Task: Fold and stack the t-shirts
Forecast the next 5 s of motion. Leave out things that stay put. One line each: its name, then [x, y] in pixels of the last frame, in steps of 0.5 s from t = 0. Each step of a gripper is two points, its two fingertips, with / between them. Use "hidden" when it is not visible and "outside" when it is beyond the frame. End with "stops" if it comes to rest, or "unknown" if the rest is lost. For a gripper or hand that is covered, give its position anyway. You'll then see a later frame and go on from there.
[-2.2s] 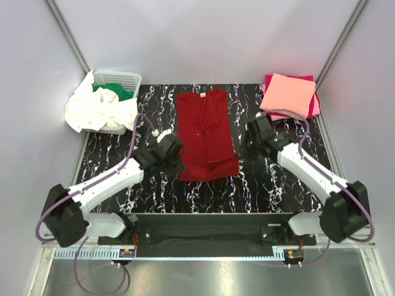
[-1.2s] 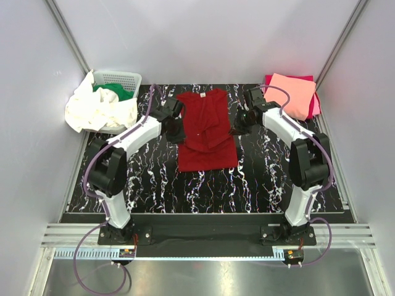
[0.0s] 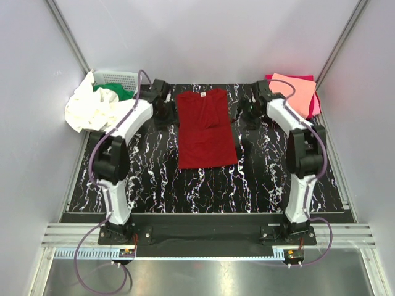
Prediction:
dark red t-shirt: [206, 129] [206, 129] [206, 129] [206, 129] [207, 139] [210, 159] [212, 168] [213, 162] [212, 156] [212, 153] [212, 147]
robot's left gripper: [169, 131]/[179, 128] [167, 168]/[177, 165] [173, 170]/[180, 166] [176, 168]/[182, 164] [184, 172]/[184, 172] [180, 195]/[180, 195] [179, 201]/[179, 201] [177, 185]/[177, 185] [176, 153]/[176, 153] [179, 137]/[179, 137] [178, 119]/[184, 116]
robot's right gripper: [231, 124]/[244, 129] [234, 160]/[243, 165] [235, 162]/[235, 162] [233, 162]/[233, 162] [234, 167]/[234, 167] [245, 190]/[245, 190] [250, 201]/[250, 201] [251, 185]/[251, 185] [250, 152]/[250, 152] [248, 137]/[248, 137] [237, 112]/[248, 120]

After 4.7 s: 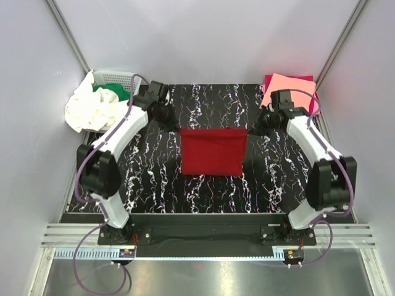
dark red t-shirt: [213, 152] [212, 145] [212, 145] [210, 146] [212, 144] [231, 127] [253, 106] [266, 96] [273, 91] [279, 86] [286, 81]
robot's left gripper: [181, 131]/[181, 131] [171, 125]/[181, 119] [163, 131]/[175, 125] [147, 158]/[161, 154] [137, 171]/[150, 168] [135, 165]/[148, 162] stops
robot's right gripper: [248, 132]/[248, 132] [236, 111]/[250, 121] [236, 132]/[250, 141] [234, 137]/[236, 139] [232, 139]/[232, 139] [248, 112]/[248, 112] [259, 83]/[259, 83] [273, 76]/[273, 76] [286, 70]/[286, 70] [291, 65]/[291, 65] [298, 59]/[298, 59]

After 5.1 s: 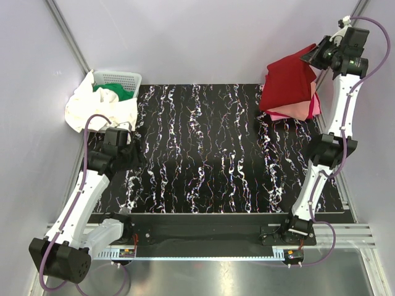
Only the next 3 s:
dark red t-shirt: [288, 80] [293, 94] [294, 97] stops
robot's left gripper: [135, 165]/[146, 162] [135, 165]/[147, 163] [135, 166]/[146, 163] [133, 165]/[146, 162] [129, 164]/[143, 161] [123, 161]/[139, 157] [118, 162]/[139, 157]
robot's right gripper: [303, 58]/[303, 58] [312, 80]/[324, 91] [332, 75]/[347, 89] [287, 58]/[306, 70] [204, 173]/[222, 169] [215, 183]/[230, 178] [216, 182]/[231, 177]

